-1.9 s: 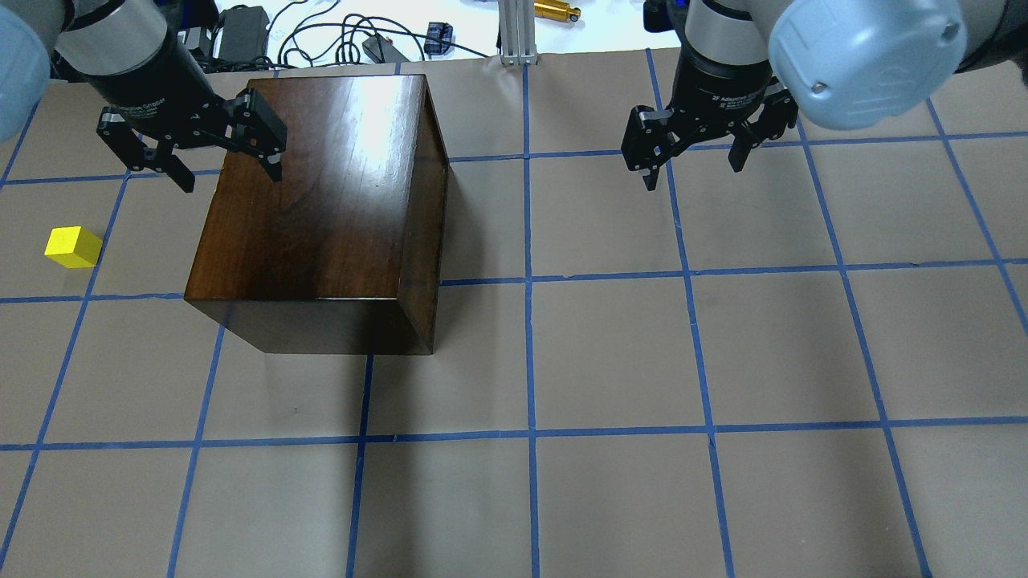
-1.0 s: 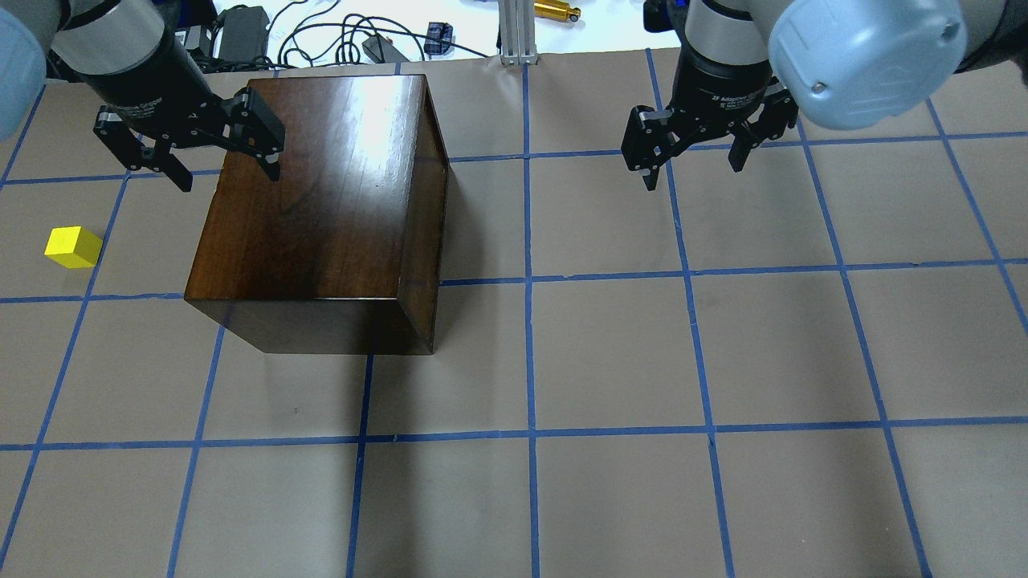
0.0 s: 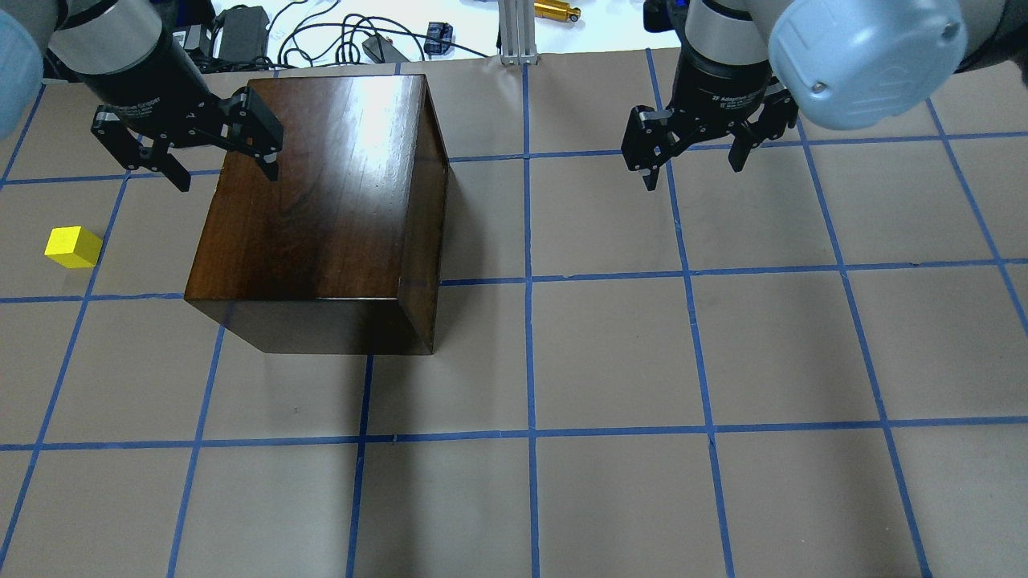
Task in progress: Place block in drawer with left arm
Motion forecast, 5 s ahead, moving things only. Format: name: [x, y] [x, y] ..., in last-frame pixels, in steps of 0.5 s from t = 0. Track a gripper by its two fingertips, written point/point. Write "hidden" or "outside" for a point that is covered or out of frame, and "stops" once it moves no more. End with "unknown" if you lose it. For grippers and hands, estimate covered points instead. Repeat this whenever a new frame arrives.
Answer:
wooden drawer: hidden hidden hidden hidden hidden hidden hidden [274, 209] [245, 213] [203, 219] [196, 221]
robot's left gripper: [191, 183]/[271, 173] [129, 179]/[208, 170] [83, 185]/[149, 180] [135, 197]/[186, 197] [171, 211]/[217, 205] [189, 220]/[232, 212] [194, 225]/[237, 216] [182, 227]/[224, 219] [135, 236]/[177, 224] [101, 243]/[144, 229] [90, 244]/[133, 229]

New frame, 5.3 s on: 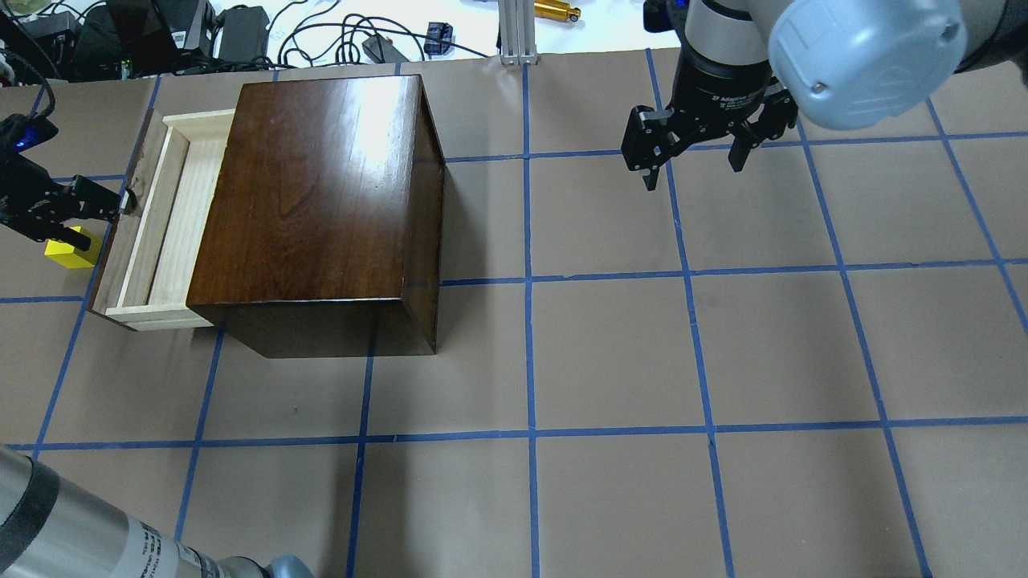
robot's left gripper: [90, 244]/[133, 229] [71, 232]/[116, 217] [22, 211]/[79, 197] [71, 193]/[142, 178] [191, 171]/[270, 162] [234, 165]/[314, 162] [140, 157]/[212, 165] [30, 177]/[79, 205] [1, 198]/[20, 243] [27, 201]/[29, 250] [50, 213]/[44, 261]

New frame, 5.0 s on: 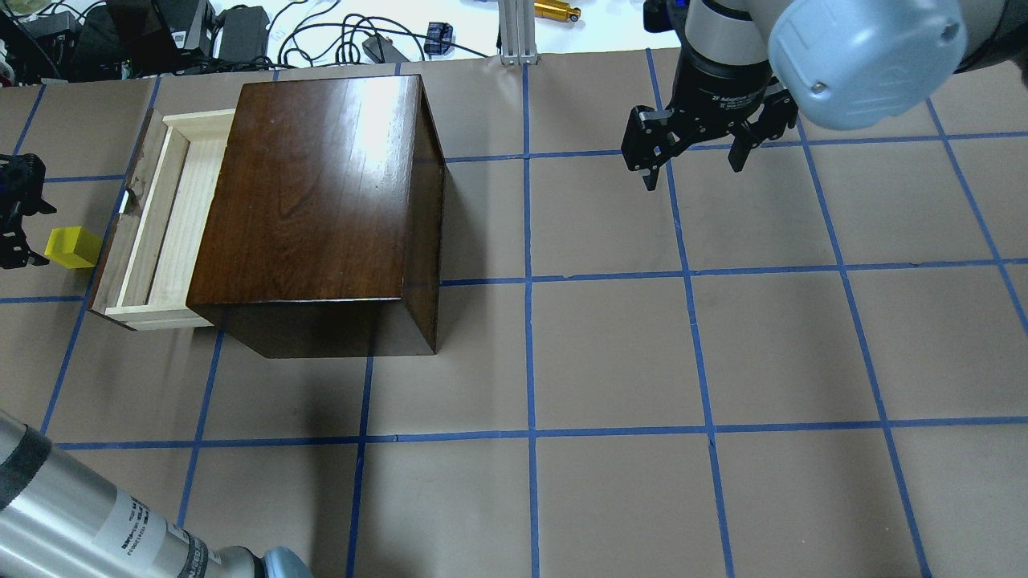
yellow block: [72, 246] [73, 246] [73, 245] [57, 233] [88, 211] [122, 189] [149, 185] [168, 203] [188, 221] stops
robot's left gripper: [49, 213]/[43, 260] [72, 224]/[64, 270] [81, 227]/[75, 267] [67, 225]/[63, 253] [31, 197]/[24, 229] [88, 162]/[82, 196] [175, 188]/[167, 218] [197, 209]/[188, 238] [175, 184]/[162, 237] [124, 182]/[126, 236] [140, 175]/[184, 209]

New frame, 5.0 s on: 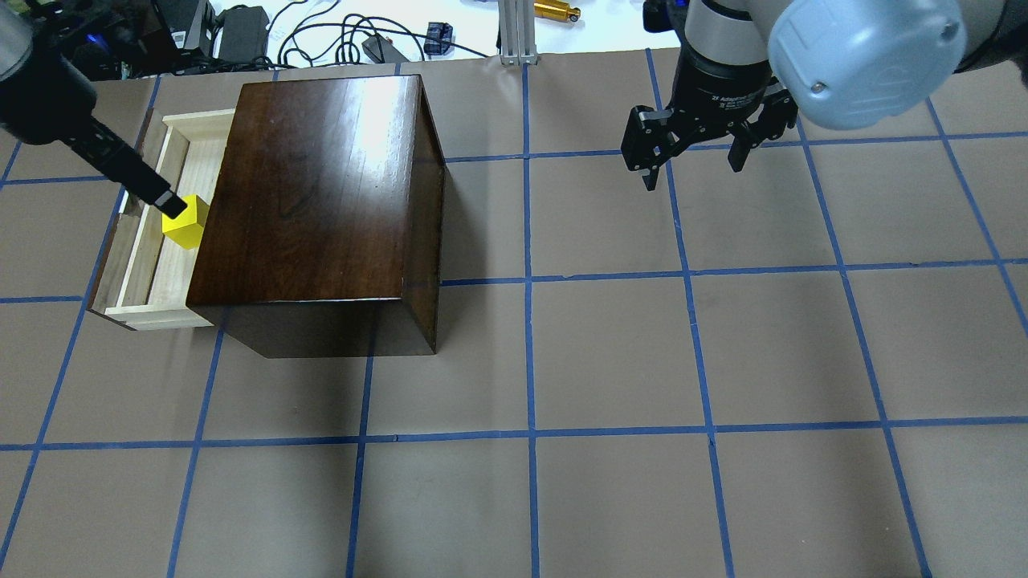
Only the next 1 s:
robot's left gripper: [136, 176]/[178, 211] [215, 177]/[287, 187] [238, 185]/[318, 179]

